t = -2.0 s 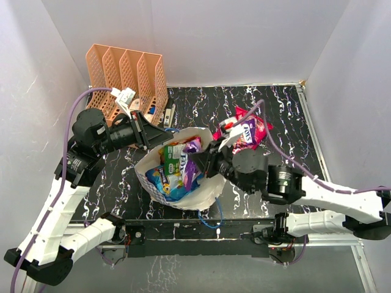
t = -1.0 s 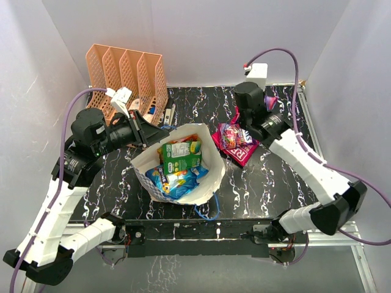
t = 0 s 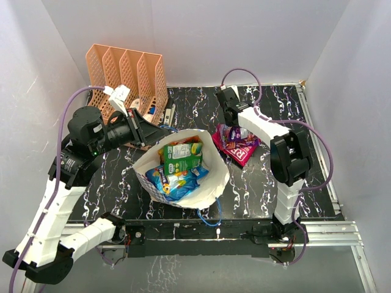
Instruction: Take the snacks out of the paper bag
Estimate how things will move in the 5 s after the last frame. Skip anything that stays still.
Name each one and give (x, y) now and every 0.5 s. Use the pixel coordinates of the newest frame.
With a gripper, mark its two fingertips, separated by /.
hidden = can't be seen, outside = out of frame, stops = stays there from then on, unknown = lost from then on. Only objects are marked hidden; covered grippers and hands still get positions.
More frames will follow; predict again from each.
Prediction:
checkered paper bag: (181, 169) (181, 169) (180, 168) (181, 171) (181, 171) (182, 176) (183, 179) (183, 178) stops
orange Fox's candy packet: (179, 149) (179, 149) (179, 149) (180, 150) (180, 150) (178, 154) (177, 157) stops
robot's left gripper: (167, 131)/(168, 131) (167, 133)/(168, 133) (172, 135)/(172, 135) (173, 139)/(173, 139) stops
robot's right gripper: (235, 123)/(237, 122) (226, 125)/(237, 123) (223, 121)/(245, 119) (222, 157)/(239, 148) (195, 186)/(200, 161) (174, 186)/(179, 163) (178, 176)/(182, 153) (182, 170)/(184, 147) (180, 168)/(181, 145) (181, 166)/(180, 155) (189, 178)/(189, 169)

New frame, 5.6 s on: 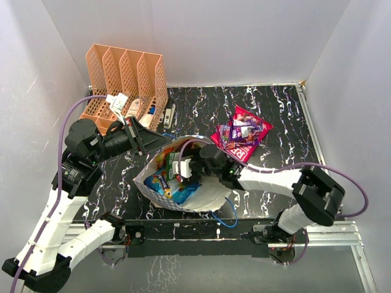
checkered paper bag: (183, 175) (183, 175) (183, 172) (183, 171) (183, 170) stops
green snack packet: (183, 166) (182, 166) (185, 160) (205, 137) (232, 118) (247, 115) (246, 118) (246, 119) (245, 124) stops
robot's right gripper: (183, 171)/(182, 154) (185, 165)/(185, 163) (195, 156)/(196, 153) (222, 111)/(224, 110) (249, 92)/(251, 92) (252, 114)/(253, 115) (251, 119)/(252, 120) (252, 123)/(253, 124) (252, 126)/(253, 126) (250, 124)/(254, 127) (250, 125)/(260, 130)

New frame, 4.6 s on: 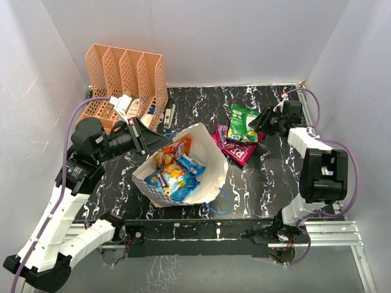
checkered paper bag: (181, 167) (182, 168) (181, 168) (176, 171) (164, 178) (161, 184) (166, 191) stops
orange Fox's candy packet: (173, 153) (173, 153) (172, 153) (166, 154) (155, 159) (153, 165) (158, 171) stops
large blue snack packet: (172, 180) (172, 180) (172, 179) (170, 180) (161, 186) (153, 193) (158, 195) stops
small blue snack packet: (191, 165) (191, 165) (191, 165) (186, 166) (175, 170) (171, 174) (174, 176) hidden hidden hidden hidden
robot's left gripper: (172, 140)/(172, 140) (171, 141)/(172, 141) (168, 138)/(169, 138) (143, 124)/(144, 123) (136, 112)/(137, 112) (160, 147)/(161, 147) (165, 143)/(165, 143) stops
robot's right gripper: (249, 124)/(255, 128) (250, 124)/(261, 130) (227, 122)/(244, 124) (210, 147)/(227, 145) (183, 163)/(199, 160) (203, 147)/(223, 142) (204, 174)/(208, 150) (176, 205)/(169, 184) (168, 185)/(161, 167) (160, 178)/(157, 166) (160, 172)/(160, 170)

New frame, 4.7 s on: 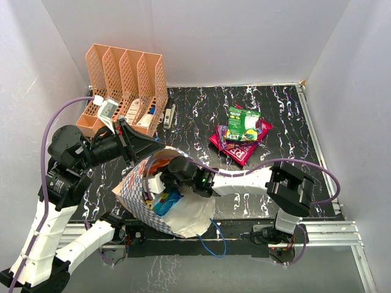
orange Fox's candy packet: (160, 170) (160, 173) (178, 167) (211, 129) (243, 109) (251, 108) (246, 117) (245, 120) (247, 120) (248, 117) (254, 107)
robot's left gripper: (164, 143)/(165, 144) (163, 143)/(163, 143) (158, 138)/(158, 138) (156, 138)/(157, 138) (157, 138)/(157, 138) (158, 138)/(159, 139) stops
robot's right gripper: (158, 172)/(157, 170) (164, 172)/(164, 170) (188, 170)/(188, 168) (222, 125)/(224, 124) (250, 105)/(252, 105) (255, 105)/(256, 106) (248, 114)/(248, 115) (250, 119)/(251, 121) (251, 119)/(253, 124) (252, 120)/(256, 127) (253, 129)/(256, 133)

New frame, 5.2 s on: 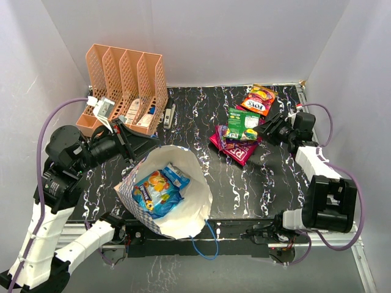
checkered paper bag: (166, 192) (166, 193) (166, 194) (167, 195) (166, 194) (164, 192) (168, 187) (174, 182) (172, 176) (165, 169) (176, 184)
large blue snack packet: (156, 194) (157, 194) (157, 195) (158, 195) (157, 194) (154, 192) (158, 185) (165, 178) (167, 168) (174, 169) (181, 192)
small blue snack packet: (176, 176) (176, 176) (176, 176) (177, 176) (176, 175) (176, 174) (184, 177) (195, 183) (194, 179) (191, 177) (188, 176)
small red snack packet: hidden hidden hidden hidden hidden hidden hidden (169, 202) (165, 195) (165, 192) (160, 196)
robot's left gripper: (160, 139)/(160, 140) (164, 144)/(164, 144) (168, 150)/(168, 150) (169, 148)/(169, 148) (169, 147)/(170, 147) (168, 148)/(168, 148) (164, 150)/(165, 151) (167, 144)/(168, 145) (158, 130)/(159, 130) (153, 130)/(154, 130) (156, 135)/(157, 135)
robot's right gripper: (255, 128)/(259, 133) (226, 125)/(233, 125) (197, 192)/(196, 171) (170, 212)/(169, 198) (171, 217)/(167, 196) (165, 198)/(165, 194) (169, 187)/(170, 183) (176, 173)/(177, 170) (164, 158)/(166, 155) (170, 147)/(171, 145) (164, 130)/(165, 129)

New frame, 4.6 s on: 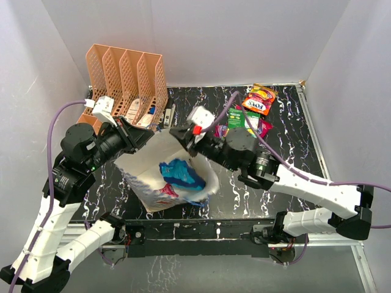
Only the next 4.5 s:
checkered paper bag: (166, 169) (179, 190) (168, 181) (162, 176) (159, 174) (157, 172) (158, 170) (159, 169) (157, 172) (157, 173)
large blue snack packet: (181, 175) (180, 198) (170, 178) (163, 171) (158, 172) (154, 173) (154, 171) (153, 170) (153, 176) (159, 181)
small red snack packet: (168, 191) (158, 197) hidden hidden hidden hidden hidden (131, 181) (135, 186) hidden
robot's left gripper: (152, 131)/(153, 131) (158, 133)/(158, 133) (152, 114)/(153, 114) (160, 112)/(161, 112) (161, 141)/(161, 141) (159, 146)/(160, 147) (158, 152)/(159, 153) stops
robot's right gripper: (169, 130)/(170, 129) (166, 160)/(166, 158) (175, 181)/(176, 177) (143, 181)/(145, 175) (161, 188)/(168, 174) (151, 204)/(160, 182) (154, 188)/(164, 175) (161, 176)/(163, 174) (165, 174)/(167, 171) (174, 171)/(176, 168)

